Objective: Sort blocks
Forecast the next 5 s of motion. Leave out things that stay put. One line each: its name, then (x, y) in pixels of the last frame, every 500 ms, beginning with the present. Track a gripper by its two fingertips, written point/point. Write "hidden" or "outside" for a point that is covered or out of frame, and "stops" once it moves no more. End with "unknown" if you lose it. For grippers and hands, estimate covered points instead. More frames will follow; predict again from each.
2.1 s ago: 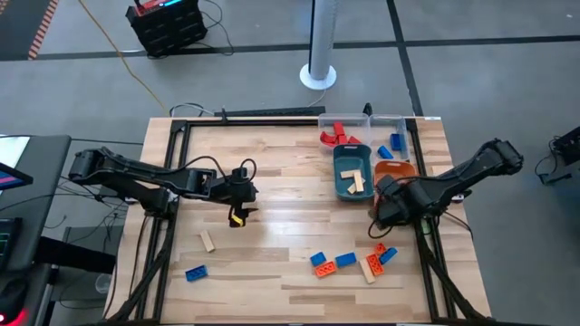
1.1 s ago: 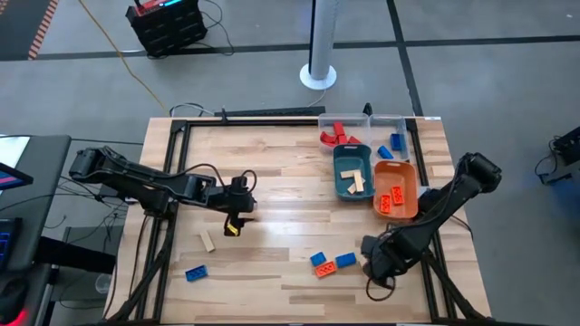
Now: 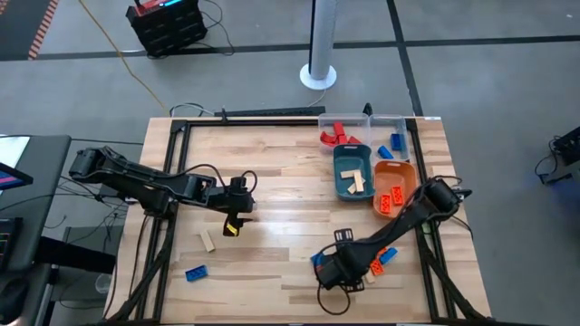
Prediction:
robot's left gripper: (255, 203)/(253, 219) (255, 203)/(253, 219) (256, 201)/(254, 217) (257, 199)/(255, 215) (252, 199)/(250, 215) (227, 217)/(224, 233) (214, 227)/(207, 242) (209, 231)/(201, 244) (206, 234)/(201, 239) (215, 220)/(211, 224) (264, 204)/(262, 208)
robot's right gripper: (349, 269)/(345, 251) (348, 266)/(346, 253) (353, 235)/(352, 230) (382, 162)/(386, 158) (385, 142)/(391, 138) (368, 139)/(378, 131) (346, 142)/(354, 132) (340, 150)/(348, 140) (340, 150)/(348, 140) (336, 167)/(343, 155) (326, 195)/(332, 184)

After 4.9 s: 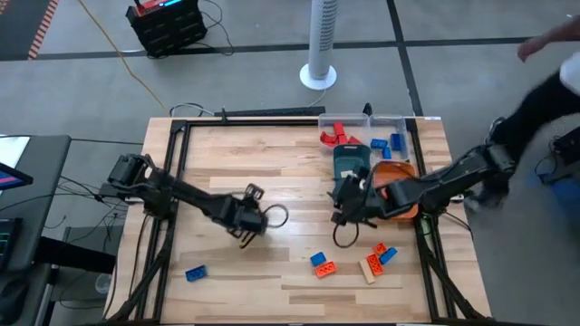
wooden plank block: hidden (296, 200) (311, 197) (312, 193) hidden hidden hidden (343, 181) stops
robot's left gripper: (255, 205)/(252, 209) (299, 197)/(297, 203) (314, 195)/(313, 201) (317, 193)/(316, 200) (315, 183)/(314, 198) (282, 195)/(279, 212) (240, 226)/(233, 242) (211, 252)/(209, 267) (197, 260)/(201, 275) stops
robot's right gripper: (327, 191)/(333, 180) (321, 202)/(326, 190) (310, 206)/(316, 191) (304, 199)/(309, 184) (305, 193)/(307, 188) (340, 171)/(344, 168) (347, 179)/(353, 174) (346, 165)/(356, 158) (339, 166)/(348, 157) stops

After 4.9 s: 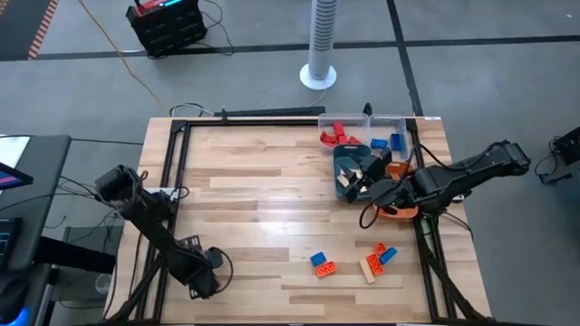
blue studded brick: hidden hidden hidden hidden (298, 165) (298, 167) (299, 168) (298, 167) (321, 158) (315, 142) hidden
robot's left gripper: (195, 261)/(198, 277) (198, 265)/(198, 273) (242, 219)/(243, 227) (299, 167)/(301, 176) (303, 165)/(305, 174) (302, 162)/(303, 172) (303, 165)/(304, 174) (303, 162)/(305, 175) (291, 162)/(293, 175) (278, 158)/(280, 171) (268, 168)/(269, 180)
robot's right gripper: (339, 165)/(348, 156) (339, 165)/(348, 156) (338, 167)/(347, 158) (345, 170)/(354, 161) (315, 174)/(325, 164) (295, 178)/(307, 165) (294, 172)/(304, 161) (299, 167)/(303, 163) (321, 160)/(326, 157) (318, 144)/(322, 141) (339, 132)/(342, 128)

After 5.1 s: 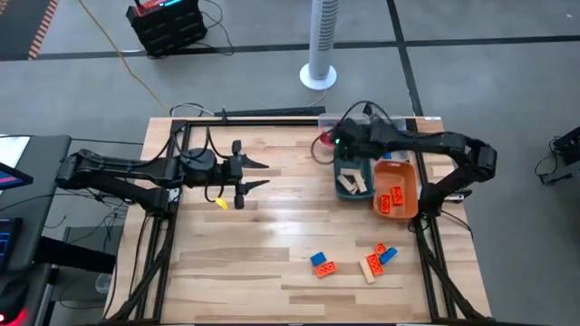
small blue block: (318, 259) (318, 259) (318, 259) (318, 259) hidden (318, 259) (317, 259) (316, 255) (314, 246) stops
robot's left gripper: (269, 168)/(270, 181) (266, 174)/(266, 186) (255, 179)/(254, 191) (233, 227)/(225, 238) (241, 216)/(235, 229) (241, 217)/(235, 230) (241, 218)/(235, 230) (241, 217)/(235, 230) (241, 216)/(236, 229) stops
robot's right gripper: (351, 134)/(354, 131) (383, 139)/(388, 136) (372, 152)/(382, 143) (326, 218)/(329, 204) (321, 270)/(322, 255) (326, 280)/(326, 263) (331, 280)/(329, 264) (331, 272)/(330, 265) (360, 233)/(361, 226) (385, 211)/(390, 205) (397, 211)/(407, 201)

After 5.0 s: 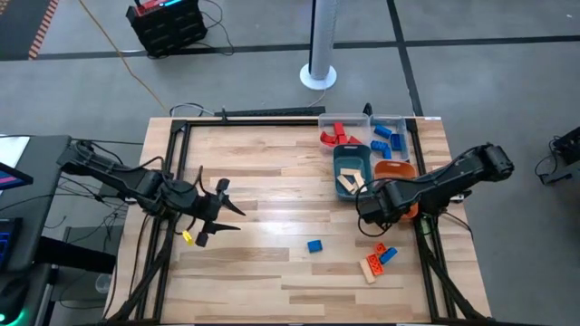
robot's right gripper: (397, 211)/(407, 201) (384, 243)/(385, 228) (391, 265)/(389, 249) (394, 261)/(391, 246) (393, 261)/(392, 253) (397, 253)/(398, 248) (372, 214)/(375, 210) (381, 165)/(385, 163) (383, 149)/(389, 145) (362, 168)/(370, 159) (316, 231)/(319, 218)

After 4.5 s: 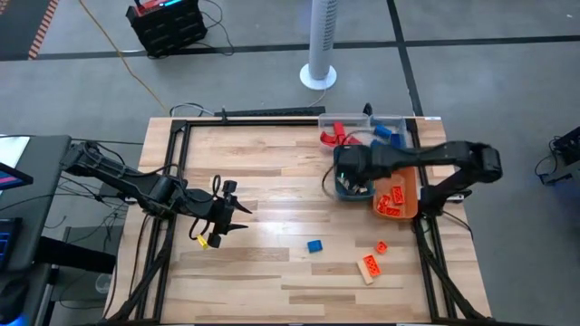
robot's right gripper: (362, 168)/(370, 159) (316, 231)/(319, 218) (311, 252)/(311, 237) (309, 260)/(308, 244) (309, 256)/(309, 244) (319, 229)/(320, 222) (367, 160)/(373, 157) (375, 136)/(382, 134) (375, 136)/(381, 134) (379, 137)/(390, 133) (362, 163)/(371, 155)

